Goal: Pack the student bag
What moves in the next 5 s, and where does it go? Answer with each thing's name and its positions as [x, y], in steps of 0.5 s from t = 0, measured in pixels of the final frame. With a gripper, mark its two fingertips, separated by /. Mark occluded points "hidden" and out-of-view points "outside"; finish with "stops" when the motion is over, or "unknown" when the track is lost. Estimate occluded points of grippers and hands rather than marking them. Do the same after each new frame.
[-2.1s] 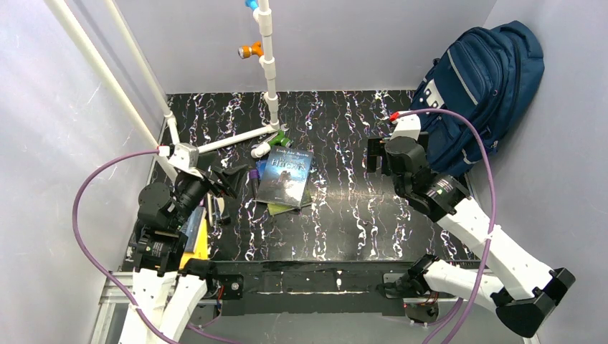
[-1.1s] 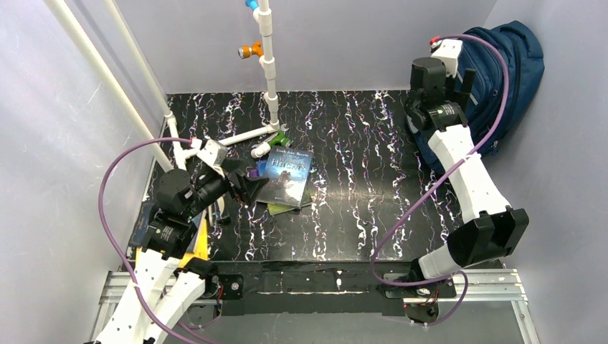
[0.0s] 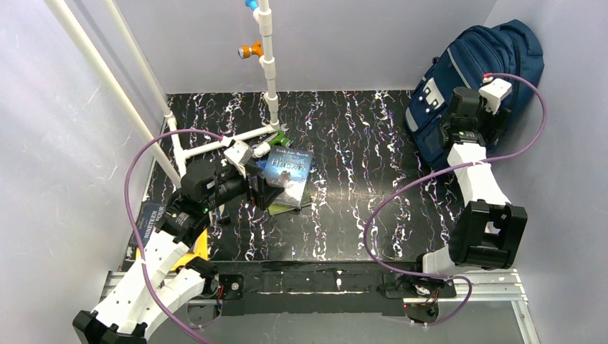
navy blue backpack: [476, 97] [476, 97] [476, 97] [476, 97] [466, 92] [443, 104] [417, 133] [395, 160] [381, 156] [366, 165] [365, 165]
left gripper: [284, 189]/[263, 209] [286, 191]/[265, 211] [288, 193]/[266, 212] [289, 195]/[267, 215] [292, 199]/[268, 219] [295, 201]/[270, 220] [304, 206]/[279, 222] [320, 214]/[294, 223] [331, 211]/[313, 220] [327, 182]/[330, 201] [300, 187]/[287, 205]
right gripper: [490, 133]/[507, 114] [463, 129]/[481, 109] [435, 123]/[457, 100] [469, 150]/[487, 134] [458, 152]/[473, 145] [408, 157]/[418, 159] [396, 174]/[403, 180] [424, 194]/[431, 200] [406, 202]/[413, 209] [346, 206]/[358, 214] [322, 196]/[328, 206]

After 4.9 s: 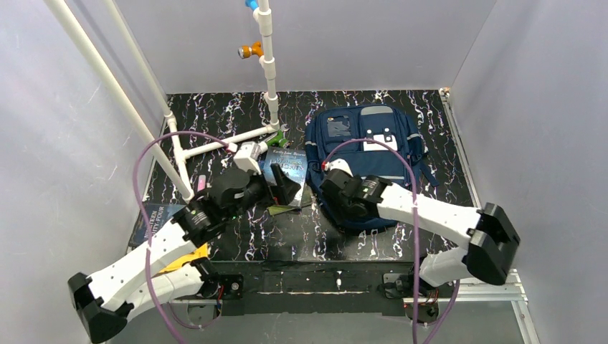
left gripper: [300, 186]/[287, 204] [301, 191]/[290, 206] [312, 183]/[308, 196] [316, 175]/[312, 188] [316, 174]/[312, 186] [320, 164]/[320, 174] [321, 158]/[325, 169] [323, 159]/[326, 169] [325, 161]/[326, 168] [326, 162]/[327, 168] [327, 165]/[327, 172]
right gripper: [322, 197]/[329, 206] [320, 195]/[327, 204] [361, 200]/[367, 208] [332, 192]/[338, 200] [321, 187]/[327, 194] [339, 182]/[345, 187] [347, 182]/[352, 187] stops

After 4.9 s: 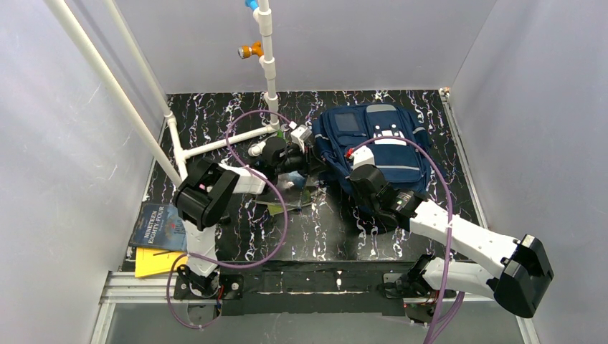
left gripper: [325, 163]/[326, 169] [332, 174]/[332, 180] [336, 188]/[335, 194] [336, 200]/[332, 206] [320, 199]/[312, 204] [308, 198]/[297, 204] [306, 194]/[296, 203] [318, 181]/[312, 189] [329, 176]/[323, 184] [329, 155]/[324, 160] [325, 170]/[319, 177]
right gripper: [349, 181]/[353, 186] [338, 180]/[342, 185] [339, 189]/[343, 197] [338, 201]/[342, 207] [323, 201]/[328, 207] [309, 201]/[314, 208] [302, 200]/[307, 206] [312, 198]/[317, 205] [323, 199]/[328, 205] [341, 203]/[345, 209] [342, 200]/[347, 207]

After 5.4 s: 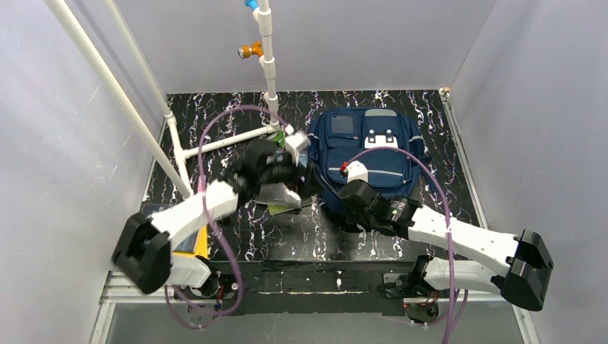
navy blue backpack: [366, 165] [365, 166] [365, 167] [364, 168] [354, 166] [341, 164] [335, 169] [333, 172] [331, 172] [326, 173] [323, 176]
left gripper: [321, 185]/[314, 195] [328, 186]/[323, 194] [336, 187]/[332, 193] [340, 190]/[337, 195] [320, 178]/[318, 183] [298, 166]/[296, 171] [303, 184]/[292, 192] [323, 201]/[306, 213] [330, 198]/[317, 208] [314, 193]/[307, 201] [305, 193]/[296, 203]
right gripper: [341, 198]/[346, 204] [343, 198]/[347, 204] [344, 198]/[349, 204] [345, 198]/[350, 204] [350, 197]/[355, 203] [356, 197]/[360, 203] [354, 201]/[358, 208] [349, 203]/[354, 210] [351, 203]/[355, 210] [358, 197]/[362, 203] [356, 190]/[360, 195]

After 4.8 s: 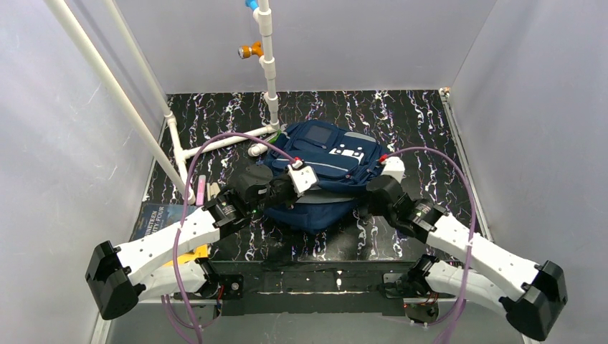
navy blue backpack: [324, 175] [321, 178] [318, 180] [335, 176] [401, 160] [368, 166] [360, 169] [371, 171] stops
green and white tap fitting: [269, 143] [265, 143] [261, 143] [256, 142] stops
left gripper: [304, 194]/[296, 202] [306, 192]/[296, 203] [309, 190]/[295, 203] [317, 194]/[295, 214] [312, 192]/[292, 213] [293, 189]/[288, 208] [269, 181]/[273, 198] [259, 181]/[265, 197] stops
right gripper: [364, 190]/[368, 196] [347, 189]/[352, 194] [331, 188]/[335, 192] [330, 179]/[336, 183] [376, 156]/[381, 160] [366, 178]/[371, 181] [365, 179]/[370, 182] [371, 180]/[376, 185] [350, 185]/[363, 205] [294, 171]/[295, 193] [291, 178]/[291, 196]

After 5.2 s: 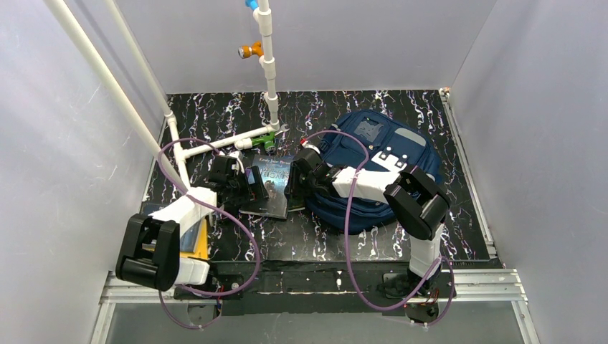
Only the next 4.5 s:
dark book with blue cover art: [268, 186] [271, 181] [274, 176] [274, 171] [273, 169] [275, 166] [269, 170] [263, 176] [263, 183] [265, 183]
left gripper: [261, 181]/[266, 200] [262, 179]/[268, 192] [261, 176]/[267, 185] [263, 170]/[269, 178] [268, 165]/[274, 172] [268, 159]/[273, 167] [262, 165]/[267, 172] [257, 172]/[262, 179] [257, 178]/[262, 184] [259, 178]/[264, 184]
right gripper: [290, 181]/[290, 197] [292, 178]/[292, 193] [295, 175]/[294, 189] [295, 175]/[295, 189] [295, 176]/[294, 190] [295, 177]/[294, 191] [299, 182]/[302, 197] [302, 187]/[307, 201] [297, 188]/[304, 200] [297, 191]/[303, 203]

